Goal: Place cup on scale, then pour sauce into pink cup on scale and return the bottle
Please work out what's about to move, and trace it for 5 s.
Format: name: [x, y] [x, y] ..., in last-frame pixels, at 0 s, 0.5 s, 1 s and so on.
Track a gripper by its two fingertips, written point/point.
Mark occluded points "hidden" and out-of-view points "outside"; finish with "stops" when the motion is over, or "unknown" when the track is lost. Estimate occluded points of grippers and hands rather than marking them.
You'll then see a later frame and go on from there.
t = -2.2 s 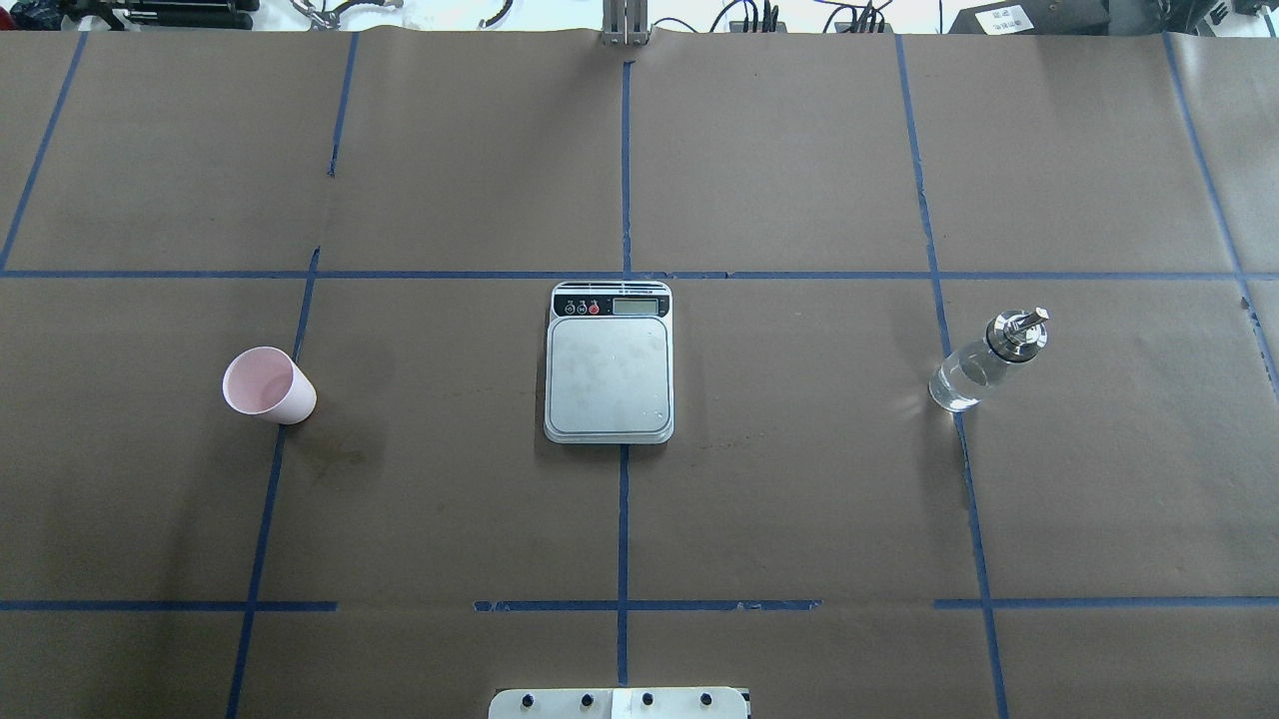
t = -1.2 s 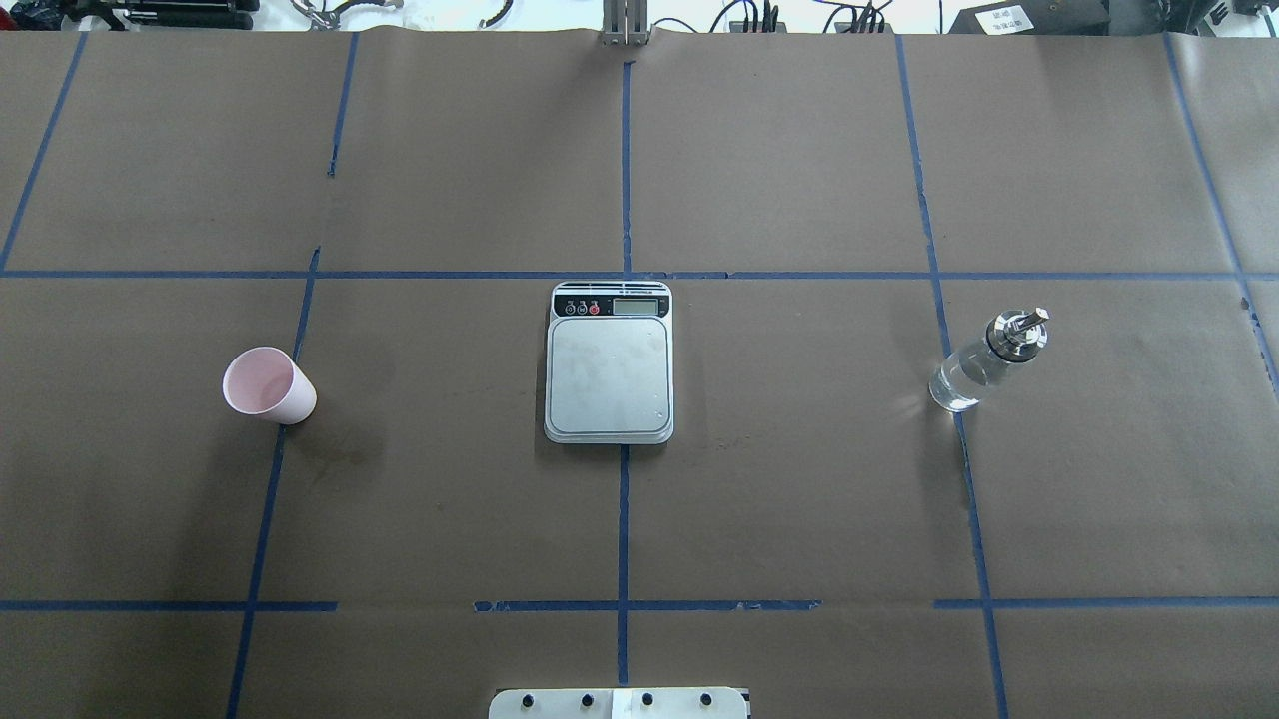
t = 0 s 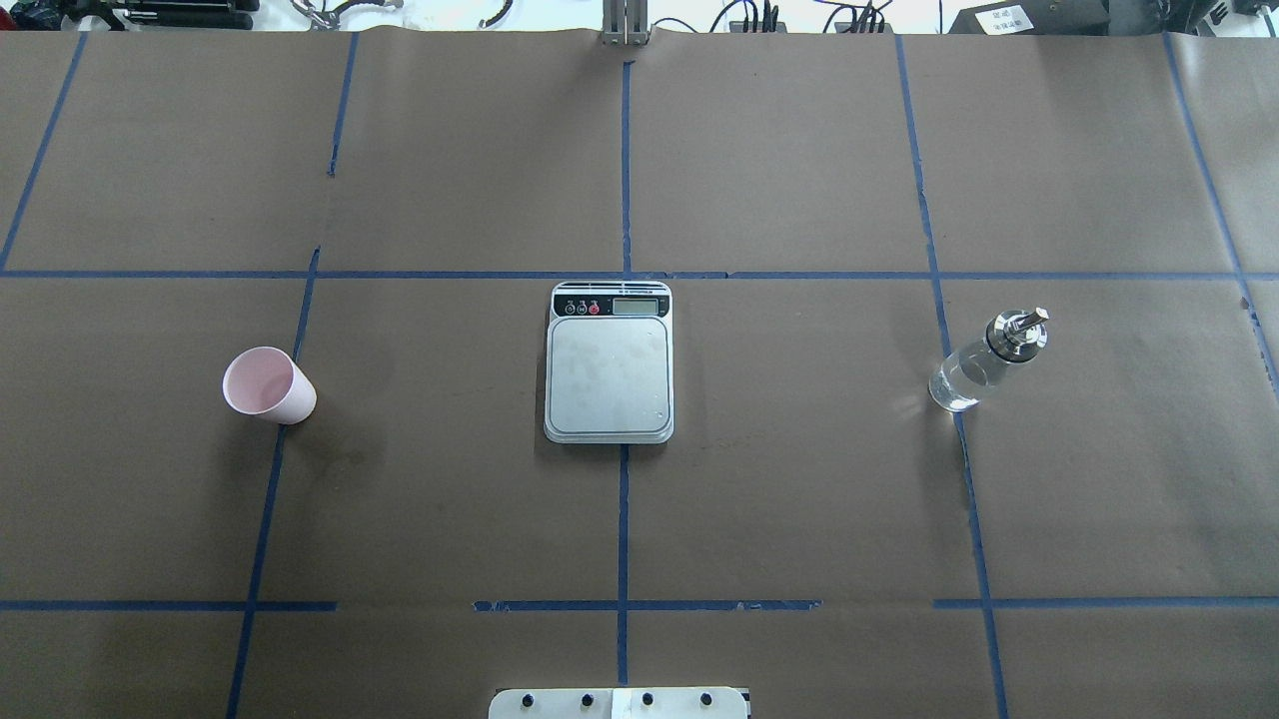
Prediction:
pink cup: [270, 385] [270, 385] [270, 385] [270, 385] [275, 384] [320, 366] [418, 341] [593, 332] [617, 332] stops
left gripper: outside outside [224, 322]/[224, 336] [246, 351]/[246, 365] [251, 367]/[248, 381] [294, 348]/[290, 363] [401, 314]/[397, 329] [599, 298]/[591, 313] [627, 297]/[619, 311] [616, 291]/[608, 306] [605, 286]/[598, 302]

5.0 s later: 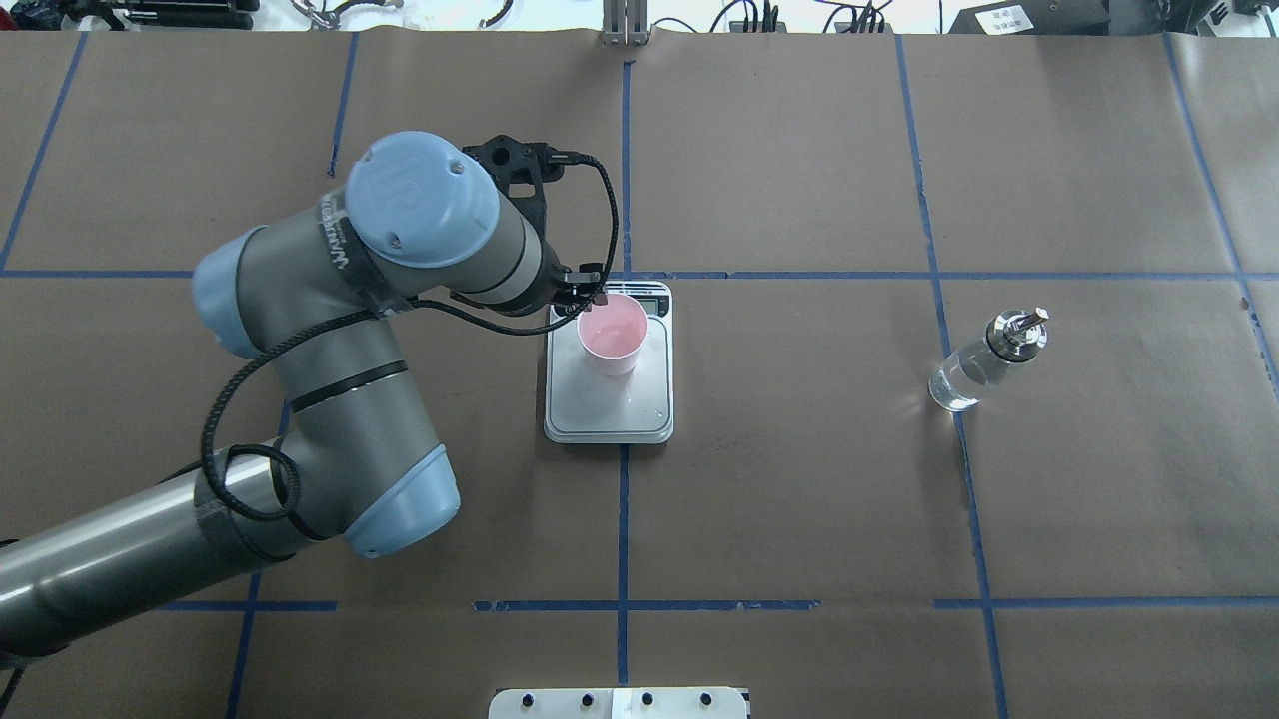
right gripper: outside outside [905, 302]/[967, 302] [875, 352]/[945, 358] [911, 393]/[992, 391] [941, 398]/[1026, 391] [958, 390]/[1043, 379] [966, 379]/[1054, 366] [955, 365]/[1044, 362] [942, 352]/[1032, 360] [941, 352]/[1031, 359]

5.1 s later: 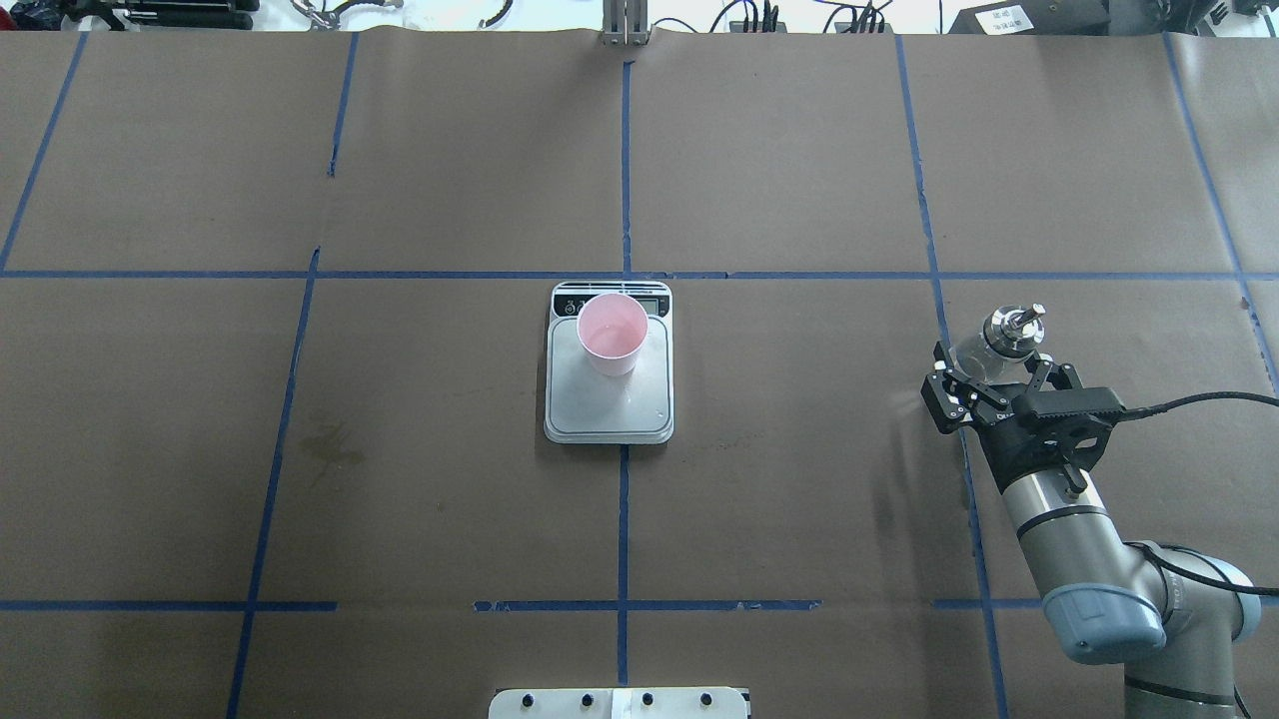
clear glass bottle with metal spout: [987, 355] [982, 344] [976, 333] [957, 319] [925, 304] [875, 293] [822, 282] [774, 275] [756, 270] stops
right gripper: [941, 352]/[1031, 359] [942, 335]/[1026, 345] [943, 319]/[1020, 330] [927, 305]/[1002, 315] [897, 291]/[973, 298] [845, 291]/[918, 274] [790, 292]/[858, 249] [752, 293]/[786, 242] [740, 291]/[751, 238] [739, 288]/[744, 239] [731, 290]/[735, 242]

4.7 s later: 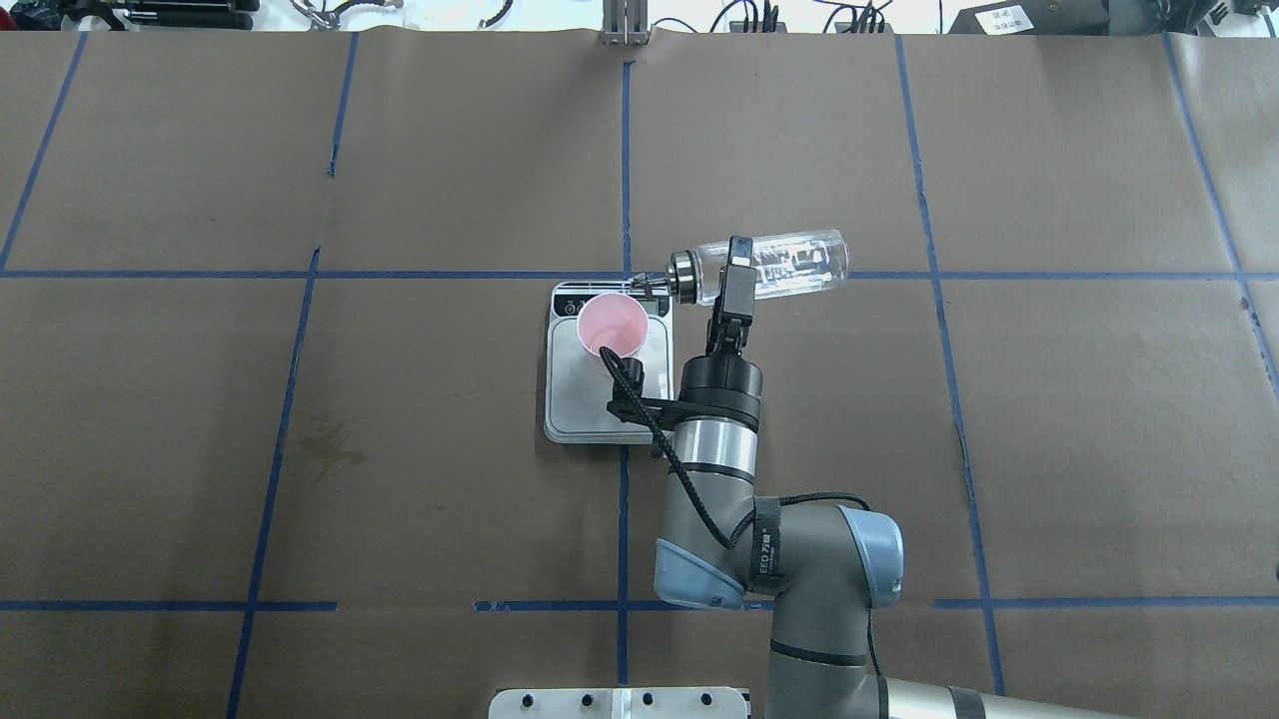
clear glass bottle with metal spout: [757, 268] [753, 271] [749, 274] [746, 275] [745, 277] [747, 278] [750, 279] [752, 279] [747, 285] [724, 293] [744, 289]
right gripper: [737, 288]/[741, 240] [728, 292]/[732, 244] [719, 296]/[723, 248] [716, 299]/[720, 251] [715, 300]/[719, 253] [718, 300]/[724, 253] [723, 300]/[732, 253] [727, 300]/[740, 252] [718, 307]/[749, 254] [692, 313]/[748, 263] [708, 292]/[778, 267]

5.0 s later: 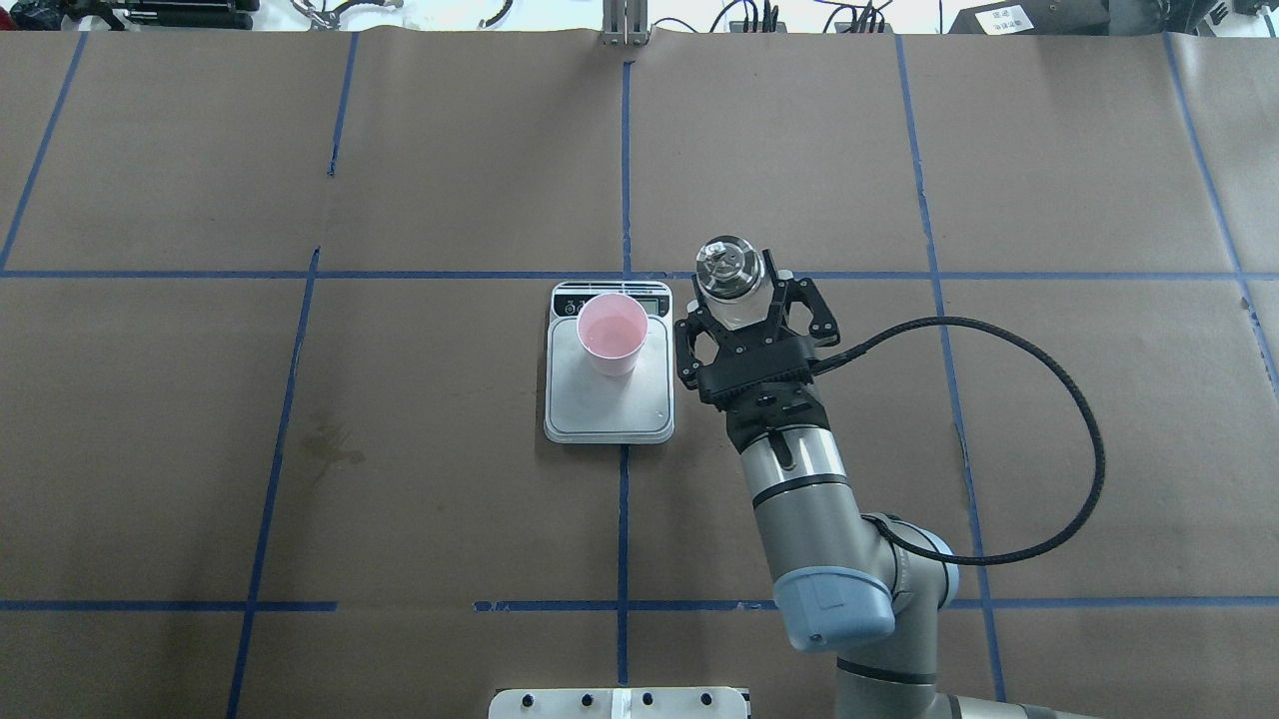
clear glass bottle with metal spout: [737, 290] [803, 288] [888, 302] [941, 317] [952, 328] [957, 332] [962, 336] [963, 339] stops
right gripper: [701, 294]/[771, 266] [769, 281]/[844, 284] [859, 290]/[932, 301] [917, 303]/[989, 317] [928, 314]/[1000, 328] [931, 316]/[1003, 330] [936, 320]/[1008, 334] [937, 323]/[1009, 336] [939, 324]/[1012, 336] [939, 326]/[1021, 331] [942, 325]/[1031, 320]

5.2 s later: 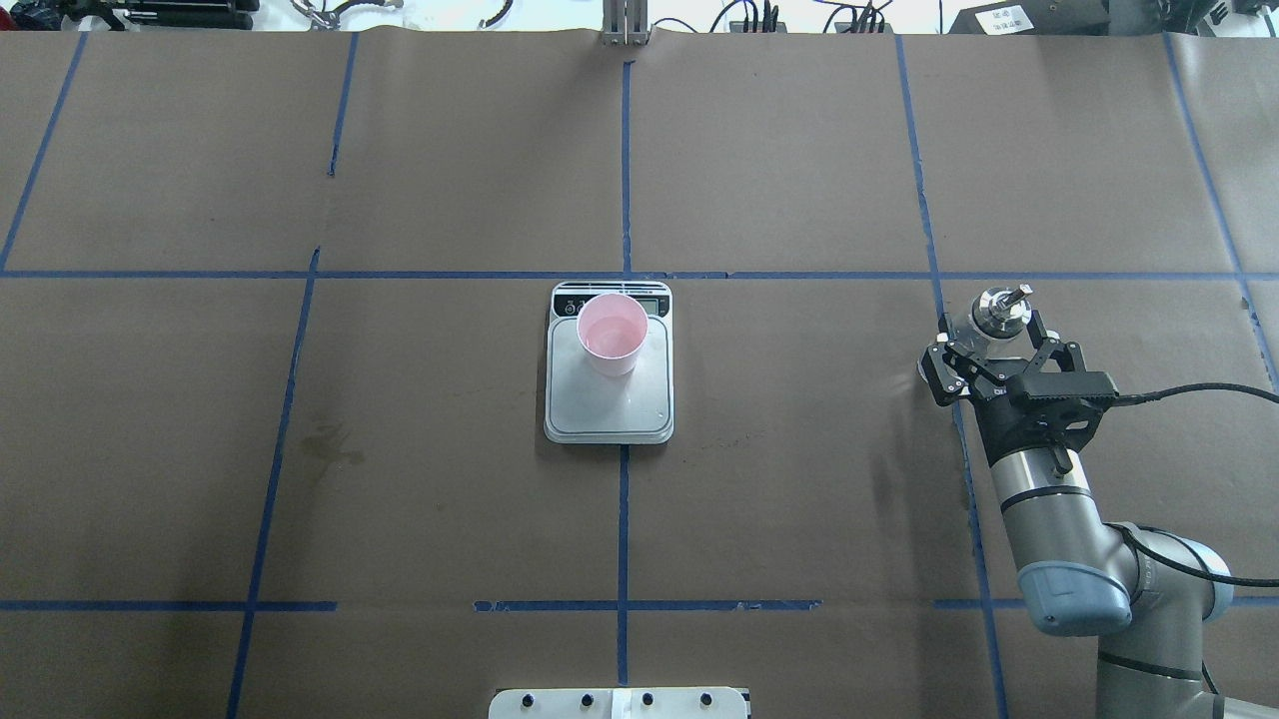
right gripper: [943, 324]/[1035, 314] [939, 332]/[1031, 326] [942, 369]/[1035, 361] [986, 399]/[1076, 390] [1018, 379]/[1113, 364] [1068, 316]/[1164, 300] [1128, 234]/[1223, 221] [1191, 151]/[1276, 142] outside outside outside

